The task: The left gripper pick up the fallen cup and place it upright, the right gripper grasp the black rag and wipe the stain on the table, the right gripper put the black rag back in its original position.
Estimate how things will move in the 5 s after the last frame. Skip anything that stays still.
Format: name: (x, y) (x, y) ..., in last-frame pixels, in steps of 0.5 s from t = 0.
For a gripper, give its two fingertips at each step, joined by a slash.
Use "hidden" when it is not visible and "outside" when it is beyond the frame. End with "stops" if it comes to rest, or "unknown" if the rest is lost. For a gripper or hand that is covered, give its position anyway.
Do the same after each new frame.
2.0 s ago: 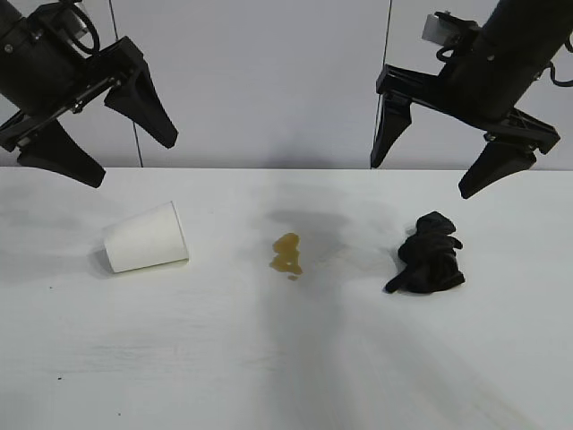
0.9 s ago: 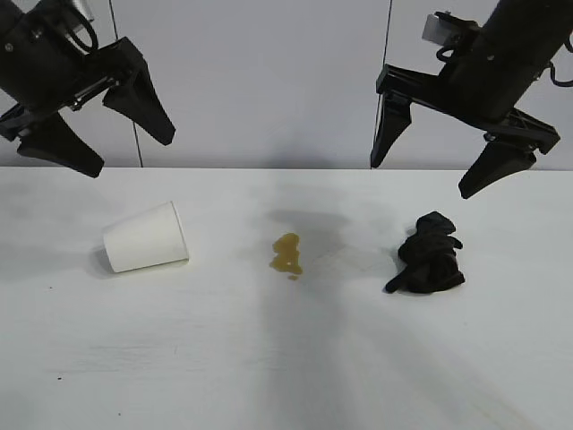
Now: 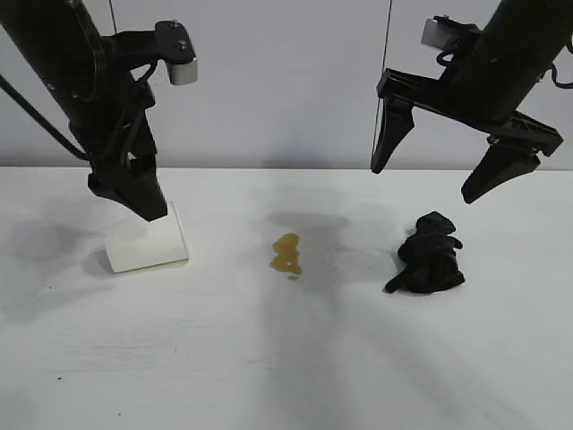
white paper cup: (147, 238) (147, 238) (145, 239) (144, 240) (156, 228) (181, 161) (176, 146) (176, 224) (168, 256) (163, 261) (163, 261)
robot's left gripper: (156, 178)/(162, 217) (165, 207)/(174, 245) (169, 231)/(180, 266) (161, 244)/(170, 270) (179, 236)/(189, 259) (200, 153)/(203, 163) (188, 133)/(193, 146) (187, 227)/(192, 244) (187, 230)/(193, 254) (171, 202)/(187, 208) (123, 111)/(162, 106)

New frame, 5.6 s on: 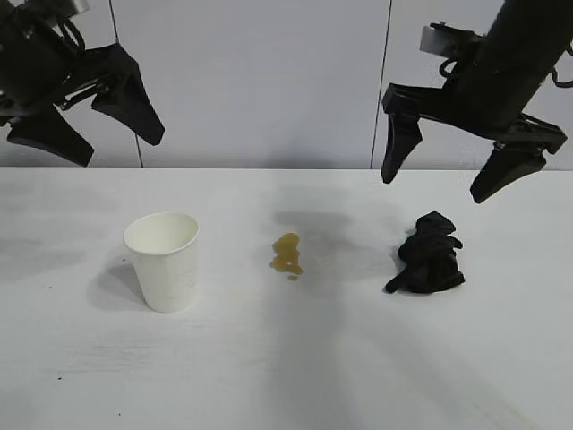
black rag: (429, 256) (409, 250) (370, 237) (330, 235) (289, 271) (338, 239) (263, 246) (287, 242) (323, 229) (310, 239) (345, 241)
robot's right gripper: (405, 188)/(461, 200) (413, 251)/(458, 256) (430, 265)/(438, 266) (315, 222)/(322, 223) (290, 271)/(297, 271) (342, 239)/(349, 240) (263, 238)/(270, 239) (282, 237)/(288, 238) (323, 237)/(329, 238) (252, 263)/(259, 263) (341, 242)/(347, 242)

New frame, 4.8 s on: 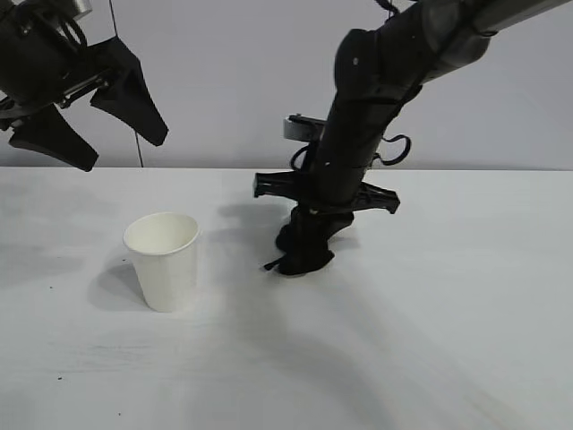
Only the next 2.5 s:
black rag: (303, 245) (372, 236) (390, 271) (398, 289) stops
robot's left gripper: (113, 168)/(160, 149) (113, 168)/(160, 149) (116, 176)/(163, 154) (123, 173)/(169, 148) (123, 173)/(169, 148) (127, 167)/(173, 140)
robot's right gripper: (300, 249)/(307, 249) (371, 232)/(379, 233) (383, 236)/(434, 241) (416, 175)/(474, 191) (418, 167)/(476, 185) (418, 167)/(476, 186)

